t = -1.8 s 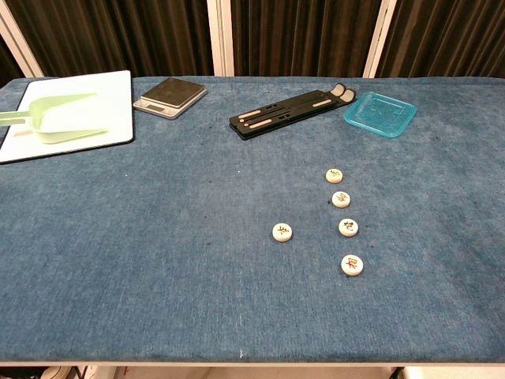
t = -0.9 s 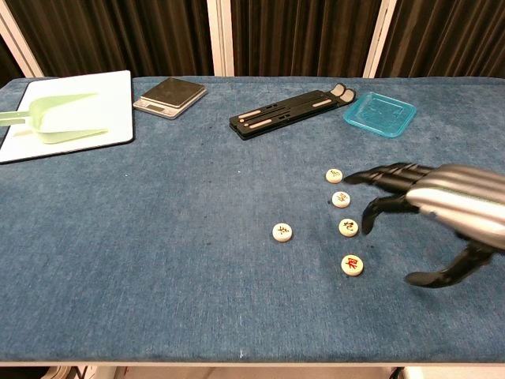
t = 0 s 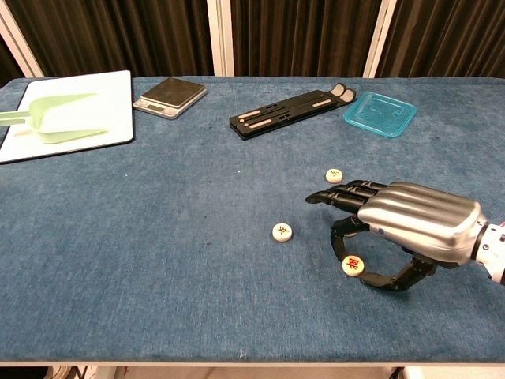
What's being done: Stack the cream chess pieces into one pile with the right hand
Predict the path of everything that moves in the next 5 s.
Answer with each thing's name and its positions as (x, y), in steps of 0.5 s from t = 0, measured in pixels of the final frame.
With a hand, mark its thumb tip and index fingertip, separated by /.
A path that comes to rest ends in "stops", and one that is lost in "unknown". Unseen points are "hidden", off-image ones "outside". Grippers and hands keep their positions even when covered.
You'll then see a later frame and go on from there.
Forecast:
cream chess piece with red character: (353, 266) (318, 236) (295, 224) (284, 227) (280, 229) stops
cream chess piece with black character: (348, 227) (348, 227) (348, 227) (348, 227) (348, 227) (348, 227) (347, 227) (320, 221) (291, 216) (284, 220) (282, 224)
silver and black robot hand: (361, 277)/(343, 260) (324, 246)/(310, 230) (300, 233)/(288, 218) (290, 234)/(275, 218) (294, 230)/(274, 212) (337, 233)/(315, 213) (353, 235)/(335, 218) (325, 231)/(310, 214) (296, 226)/(282, 210) (288, 230)/(275, 214) (290, 229)/(271, 212)

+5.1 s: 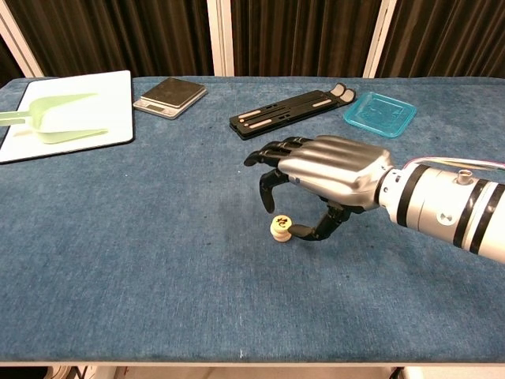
cream chess piece with red character: hidden (341, 199) (341, 199) (336, 195) (308, 204) (286, 215) (283, 218) stops
silver and black robot hand: (290, 229)/(271, 211) (349, 194)/(331, 174) (349, 204)/(334, 187) (343, 203)/(330, 187) (316, 212)/(302, 196) (295, 224)/(279, 209) (293, 225)/(276, 210) (298, 221)/(278, 203) (331, 193)/(314, 176) (346, 180)/(332, 164) (341, 185)/(330, 170)

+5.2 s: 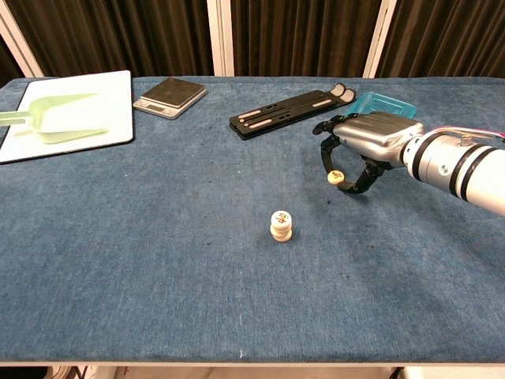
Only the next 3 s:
cream chess piece with black character: (335, 178) (319, 174) (292, 203) (286, 211) (283, 212) (281, 216) (281, 216)
silver and black robot hand: (339, 186)/(330, 171) (324, 182)/(312, 167) (299, 212)/(283, 197) (293, 220)/(277, 205) (290, 222)/(275, 208) (290, 223)/(266, 203) (402, 140)/(366, 81)

